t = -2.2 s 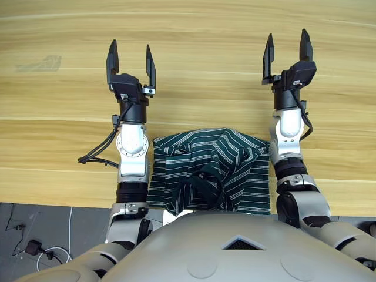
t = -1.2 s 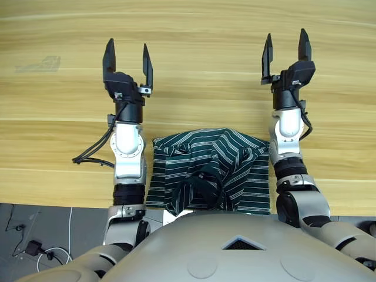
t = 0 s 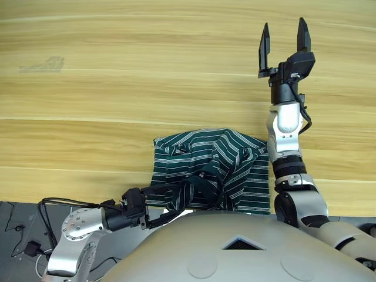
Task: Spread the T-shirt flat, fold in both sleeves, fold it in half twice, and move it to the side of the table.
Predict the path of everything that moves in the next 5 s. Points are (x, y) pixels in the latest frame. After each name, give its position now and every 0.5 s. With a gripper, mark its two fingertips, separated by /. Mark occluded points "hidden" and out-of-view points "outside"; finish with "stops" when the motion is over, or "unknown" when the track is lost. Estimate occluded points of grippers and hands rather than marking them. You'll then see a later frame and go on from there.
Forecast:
green striped T-shirt: (210, 172) (210, 172) (210, 172) (210, 172) (210, 171) (209, 160) (208, 147) (207, 141) (208, 145) (208, 146) (206, 143)
left gripper: (178, 186)/(184, 209) (183, 183)/(187, 207) (184, 184)/(184, 202) (184, 185)/(184, 193) (199, 160)/(200, 164) (213, 96)/(213, 100) (214, 50)/(215, 55) (212, 33)/(214, 38) (213, 43)/(215, 49) (210, 51)/(212, 57) (193, 47)/(195, 53)
right gripper: (267, 22)/(301, 17) (265, 24)/(300, 19) (265, 24)/(300, 19) (265, 24)/(300, 19) (263, 21)/(298, 14) (239, 63)/(269, 46) (214, 113)/(237, 91) (200, 137)/(219, 117) (200, 127)/(220, 109) (202, 125)/(219, 109) (202, 123)/(213, 112)

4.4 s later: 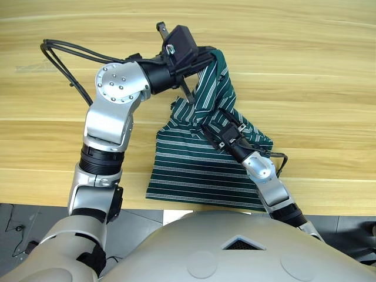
green striped T-shirt: (208, 147) (206, 144) (204, 141) (205, 140) (210, 143) (214, 146) stops
left gripper: (213, 52)/(215, 58) (196, 48)/(198, 54) (179, 44)/(181, 50) (172, 57)/(174, 62) (180, 94)/(182, 99) (188, 132)/(189, 135) (182, 125)/(183, 128) (181, 108)/(183, 112) (185, 106)/(187, 110) (187, 107)/(189, 112) (189, 108)/(191, 113)
right gripper: (201, 125)/(220, 108) (202, 123)/(214, 111) (202, 121)/(209, 115) (217, 113)/(219, 110) (253, 97)/(255, 93) (290, 81)/(291, 76) (292, 75)/(300, 68) (248, 102)/(258, 89) (220, 134)/(228, 119) stops

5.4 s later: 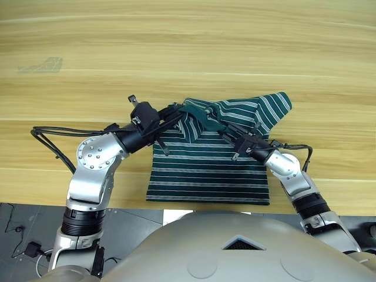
green striped T-shirt: (214, 148) (210, 149) (222, 63) (208, 9) (222, 54) (219, 110) (222, 114) (223, 117) (223, 116) (223, 116) (222, 122)
left gripper: (183, 106)/(184, 112) (169, 99)/(170, 103) outside outside (159, 51)/(160, 56) (179, 156)/(177, 160) (186, 144)/(188, 170) (194, 119)/(198, 158) (201, 77)/(205, 112) (197, 67)/(203, 99) (180, 89)/(189, 116)
right gripper: (219, 131)/(226, 122) (237, 100)/(239, 97) outside outside (270, 45)/(272, 38) (242, 155)/(241, 151) (248, 159)/(247, 151) (247, 143)/(247, 132) (236, 94)/(239, 84) (236, 77)/(240, 68) (246, 80)/(250, 72)

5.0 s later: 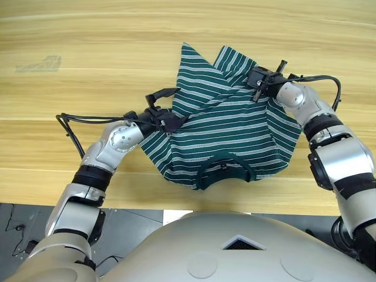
green striped T-shirt: (222, 122) (222, 150) (221, 150) (221, 149) (222, 143) (219, 136) (213, 130) stops
left gripper: (180, 89)/(189, 116) (189, 118)/(191, 144) (177, 75)/(189, 112) (186, 56)/(191, 88) (180, 51)/(184, 82) (167, 45)/(178, 76) (145, 35)/(163, 65) (92, 27)/(128, 47) (79, 102)/(109, 99) (109, 152)/(128, 145) (128, 153)/(144, 150)
right gripper: (246, 80)/(250, 72) (247, 110)/(251, 102) (252, 65)/(257, 56) (233, 75)/(238, 65) (260, 67)/(266, 58) (276, 32)/(284, 24) (279, 11)/(289, 4) (279, 11)/(289, 5) (319, 5)/(335, 2) (338, 0)/(359, 0) (334, 0)/(354, 0)

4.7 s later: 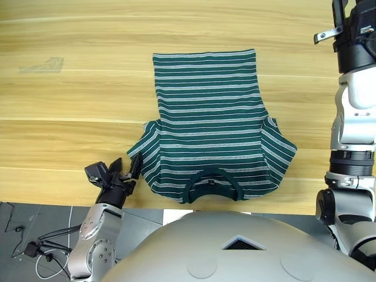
left gripper: (121, 157)/(140, 153) (133, 151)/(147, 147) (145, 144)/(154, 142) (157, 137)/(160, 137) (177, 149)/(182, 150) (191, 152)/(201, 157) (128, 121)/(140, 123) (83, 105)/(95, 103) (88, 110)/(101, 108) (91, 109)/(104, 108) (97, 109)/(110, 107)
right gripper: (337, 0)/(357, 0) (332, 0)/(352, 0) (326, 0)/(346, 0) (321, 0)/(341, 0) (318, 0)/(334, 0) (315, 26)/(326, 24) (308, 93)/(314, 90) (297, 140)/(301, 135) (292, 149)/(295, 144) (294, 147)/(295, 144) (279, 150)/(279, 147)

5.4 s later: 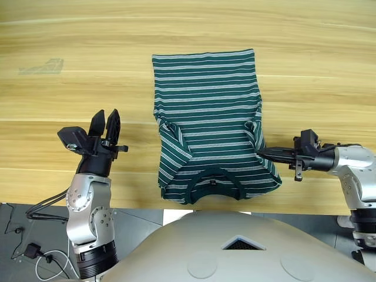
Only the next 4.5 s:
green striped T-shirt: (211, 127) (211, 127) (211, 127) (211, 127) (211, 127) (211, 127) (205, 129) (197, 127) (196, 118) (194, 108)
left gripper: (103, 109)/(116, 109) (120, 110)/(133, 112) (122, 106)/(141, 120) (145, 149)/(147, 161) (163, 176)/(161, 187) (167, 177)/(165, 185) (158, 183)/(157, 186) (141, 170)/(141, 174) (127, 129)/(127, 133) (129, 96)/(129, 100)
right gripper: (257, 154)/(257, 151) (245, 159)/(247, 152) (258, 120)/(267, 98) (278, 139)/(283, 120) (274, 172)/(272, 158) (267, 178)/(264, 167) (264, 173)/(263, 169) (265, 158)/(265, 153) (269, 136)/(269, 131) (260, 105)/(261, 98)

